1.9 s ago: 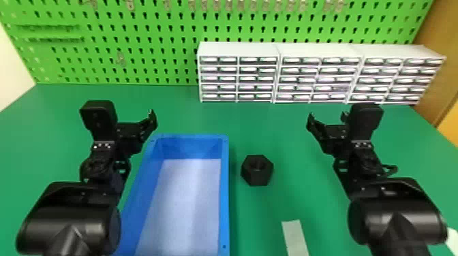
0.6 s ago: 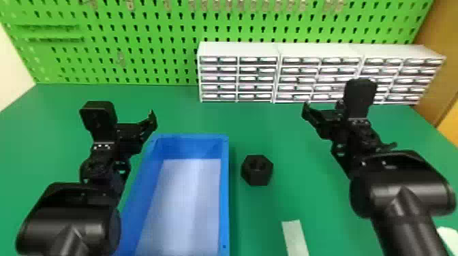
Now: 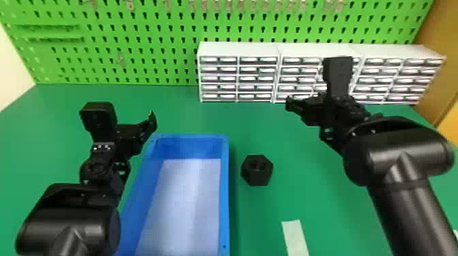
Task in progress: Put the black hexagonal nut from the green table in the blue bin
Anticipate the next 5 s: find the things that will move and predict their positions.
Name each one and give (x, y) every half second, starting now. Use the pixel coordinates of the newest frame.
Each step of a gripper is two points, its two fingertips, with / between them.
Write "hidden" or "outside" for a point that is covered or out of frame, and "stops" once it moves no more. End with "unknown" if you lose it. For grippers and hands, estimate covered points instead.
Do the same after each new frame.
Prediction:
black hexagonal nut: (257, 170) (257, 170) (257, 170) (257, 170) (257, 170) (257, 170) (257, 170) (257, 171) (258, 170) (261, 160) (263, 149)
robot's right gripper: (288, 98)/(315, 95) (267, 107)/(293, 100) (260, 127)/(284, 118) (253, 145)/(275, 135) (250, 154)/(271, 143) (253, 159)/(273, 149) (256, 162)/(273, 153) (258, 165)/(271, 158) (261, 168)/(266, 164) (262, 167)/(267, 165) (268, 145)/(273, 142)

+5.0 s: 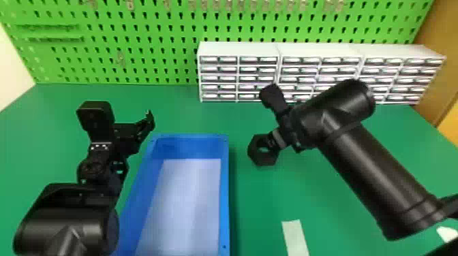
black hexagonal nut: (263, 149) (270, 117) (250, 100) (210, 107) (187, 134) (177, 161) (178, 180) (180, 188) stops
robot's left gripper: (114, 111)/(150, 111) (112, 110)/(148, 110) (99, 107)/(137, 108) (91, 105)/(130, 106) (82, 103)/(122, 103) (74, 102)/(116, 102) (75, 100)/(116, 100) (77, 99)/(119, 99) stops
robot's right gripper: (268, 145)/(273, 142) (275, 112)/(281, 109) (255, 95)/(261, 92) (213, 101)/(219, 98) (184, 125)/(190, 120) (178, 154)/(184, 148) (180, 175)/(185, 170) (182, 180)/(187, 174) (180, 185)/(192, 171) (180, 187)/(195, 168) (183, 166)/(199, 149)

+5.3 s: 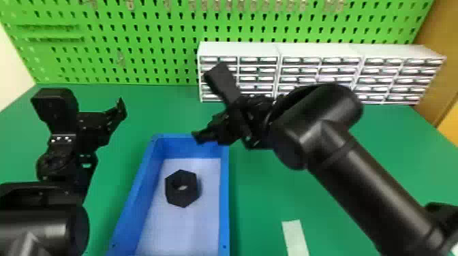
robot's left gripper: (79, 98)/(121, 99) (81, 96)/(122, 97) (89, 96)/(130, 98) (99, 99)/(138, 100) (113, 103)/(150, 104) (114, 106)/(151, 108) (114, 107)/(151, 109) (114, 110)/(151, 113) (118, 109)/(155, 113) (120, 103)/(157, 107) (120, 97)/(156, 101)
robot's right gripper: (192, 135)/(211, 121) (220, 103)/(240, 94) (246, 85)/(267, 78) (272, 79)/(295, 73) (290, 91)/(314, 87) (303, 99)/(329, 98) (301, 111)/(325, 109) (298, 116)/(323, 114) (299, 117)/(323, 115) (303, 107)/(327, 105) (303, 99)/(328, 97)

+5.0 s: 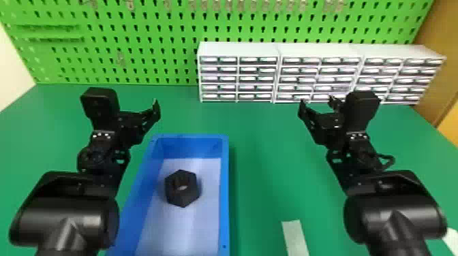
robot's right gripper: (303, 99)/(328, 97) (305, 88)/(330, 86) (303, 91)/(329, 88) (303, 97)/(328, 95) (302, 104)/(327, 101) (302, 104)/(327, 101) stops

